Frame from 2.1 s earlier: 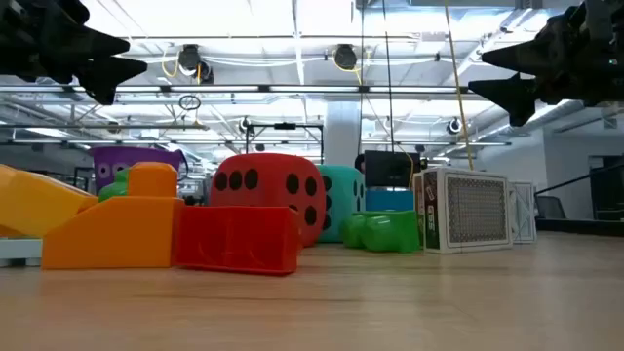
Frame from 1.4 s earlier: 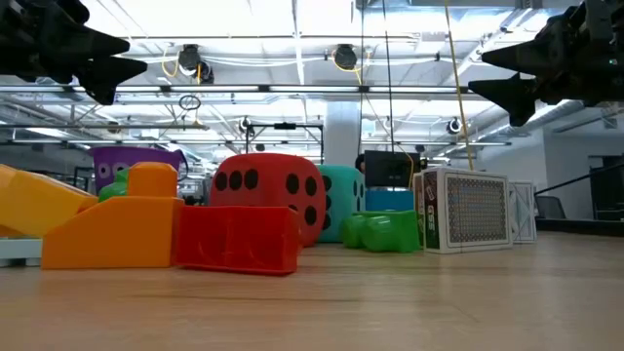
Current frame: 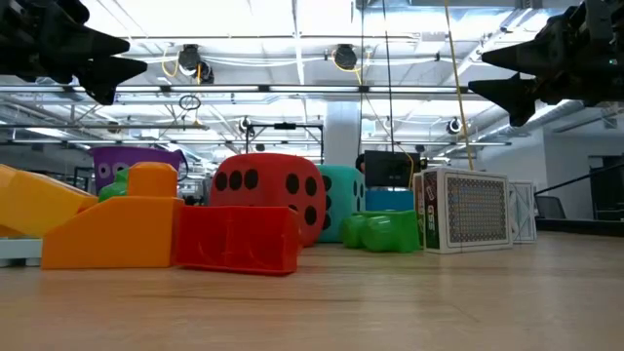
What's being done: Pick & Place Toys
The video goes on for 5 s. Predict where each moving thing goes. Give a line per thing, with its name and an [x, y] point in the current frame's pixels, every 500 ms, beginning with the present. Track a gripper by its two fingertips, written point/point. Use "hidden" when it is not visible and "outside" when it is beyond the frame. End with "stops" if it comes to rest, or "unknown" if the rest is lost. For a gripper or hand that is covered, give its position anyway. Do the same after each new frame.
white and blue card box: [513, 212] [513, 212] [513, 212] [513, 212] [513, 212] [513, 212] [513, 212] [513, 212] [511, 212] [505, 210] [474, 184]
robot's right gripper: [483, 81]/[472, 100] [483, 81]/[472, 100] [483, 81]/[472, 100] [483, 81]/[472, 100] [483, 71]/[471, 89] [483, 59]/[472, 77] [475, 49]/[465, 64] [504, 158]/[472, 162] [525, 199]/[493, 196] [506, 191]/[492, 189] [474, 157]/[472, 157]

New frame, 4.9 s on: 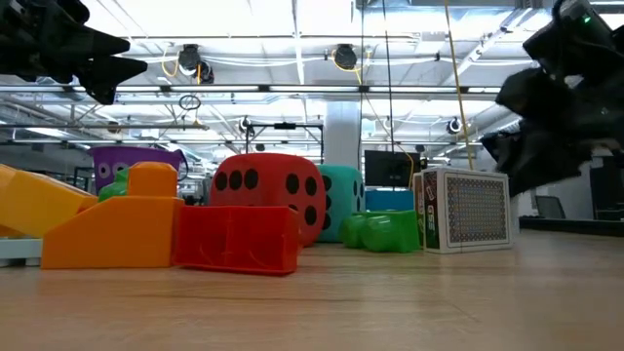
white and blue card box: [492, 206] [402, 98] [389, 154] [386, 172] hidden hidden hidden hidden hidden hidden hidden
robot's right gripper: [490, 179]/[487, 178] [418, 90]/[419, 90] [405, 153]/[407, 152] [396, 171]/[402, 171] [391, 165]/[400, 164] [394, 176]/[401, 175] [398, 185]/[402, 184] [390, 176]/[390, 176] [385, 175]/[393, 176] [376, 174]/[382, 175] [400, 179]/[404, 177]

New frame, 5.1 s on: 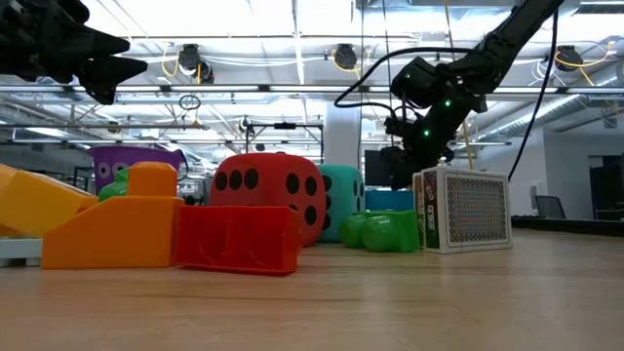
patterned playing card box: [467, 211] [467, 211] [467, 211] [467, 211] [467, 211] [474, 225] [484, 244] [484, 244] [487, 244] stops
white card box: [451, 210] [451, 210] [451, 210] [451, 210] [450, 210] [449, 220] [449, 234] [448, 234] [446, 234] [434, 232] [432, 232]
robot's right gripper: [400, 178]/[403, 177] [412, 185]/[412, 185] [390, 142]/[390, 142] [466, 178]/[444, 176] [473, 141]/[447, 148] [463, 179]/[444, 181] [470, 200]/[455, 200] [485, 173]/[457, 190] [485, 215]/[469, 226] [443, 203]/[436, 198] [438, 202]/[423, 197]

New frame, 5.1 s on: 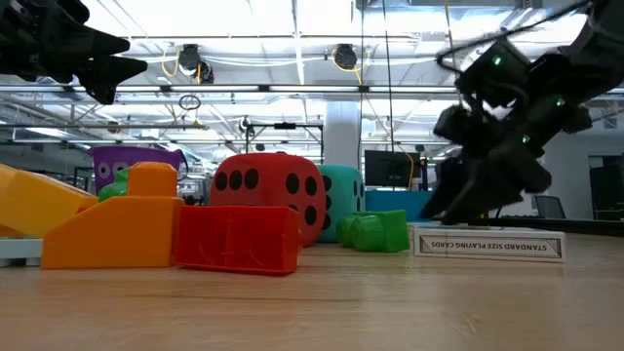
white card box: [432, 232] [432, 232] [432, 232] [431, 231] [430, 228] [393, 146] [392, 165] hidden hidden hidden hidden
robot's right gripper: [443, 215]/[425, 208] [439, 230]/[426, 224] [445, 206]/[427, 199] [448, 242]/[430, 232] [442, 223]/[429, 215] [404, 142]/[411, 144] [398, 171]/[415, 171] [392, 172]/[413, 172] [385, 156]/[402, 156] [398, 105]/[385, 123] [471, 119]/[432, 133]

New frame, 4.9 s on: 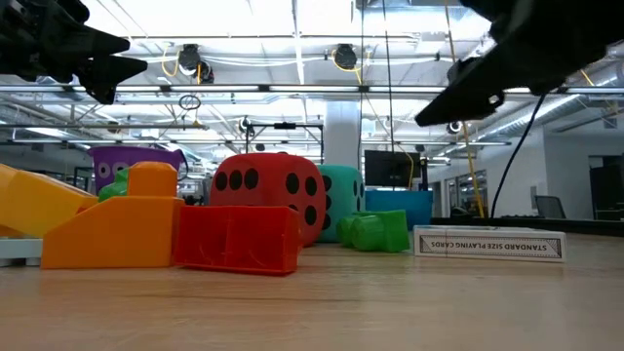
patterned playing card box: [489, 244] [488, 244] [484, 243] [470, 203] [435, 145] [389, 153] [387, 176] hidden hidden hidden hidden
robot's right gripper: [453, 105]/[423, 123] [489, 210]/[459, 200] [492, 261]/[464, 242] [490, 232]/[458, 226] [419, 116]/[401, 129] [374, 144]/[382, 148] [387, 166]/[402, 167] [381, 167]/[398, 167] [382, 170]/[396, 169] [418, 145]/[426, 148] [474, 101]/[473, 113]

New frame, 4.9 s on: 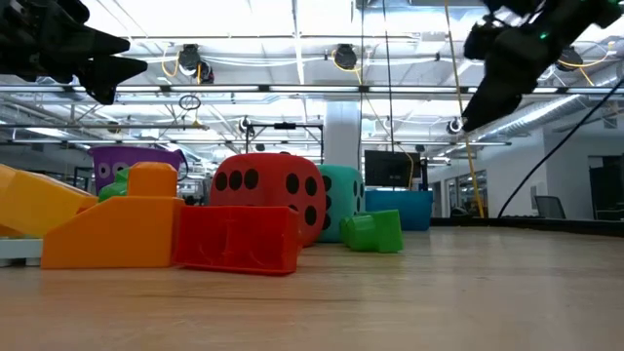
robot's right gripper: [467, 108]/[466, 118] [484, 82]/[478, 95] [493, 75]/[496, 87] [468, 88]/[469, 101] [465, 91]/[464, 104] [477, 78]/[463, 96] [501, 77]/[471, 98] [494, 116]/[472, 124] [500, 135]/[477, 141] [493, 114]/[472, 126] [486, 66]/[468, 96]

